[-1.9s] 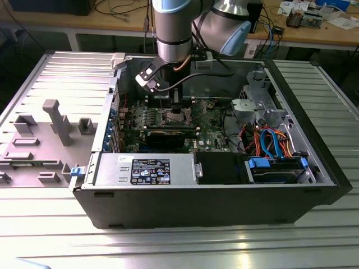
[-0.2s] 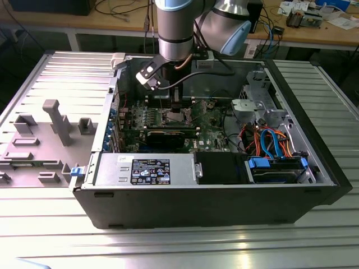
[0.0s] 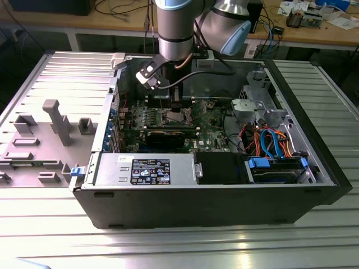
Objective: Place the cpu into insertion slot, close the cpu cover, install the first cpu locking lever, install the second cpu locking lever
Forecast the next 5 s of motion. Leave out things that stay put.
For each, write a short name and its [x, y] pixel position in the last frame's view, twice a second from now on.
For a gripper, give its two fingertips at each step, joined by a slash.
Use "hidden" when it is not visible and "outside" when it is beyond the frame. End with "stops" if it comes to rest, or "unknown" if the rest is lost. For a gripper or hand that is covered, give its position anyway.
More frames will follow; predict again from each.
gripper: [176, 111]/[176, 111] [176, 110]/[176, 110] [176, 109]/[176, 109] [176, 108]/[176, 108] [176, 108]/[176, 108] [176, 108]/[176, 108] [176, 107]/[176, 107] [176, 105]/[176, 105] stops

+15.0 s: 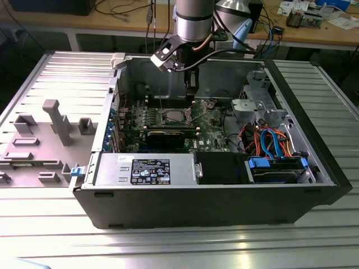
gripper: [190, 100]/[190, 100] [192, 100]/[192, 100] [194, 100]/[194, 100] [196, 100]/[196, 100] [199, 100]/[199, 100] [203, 100]/[203, 100] [206, 101]/[206, 100] [209, 102]/[209, 101] [210, 105]/[210, 105] stops

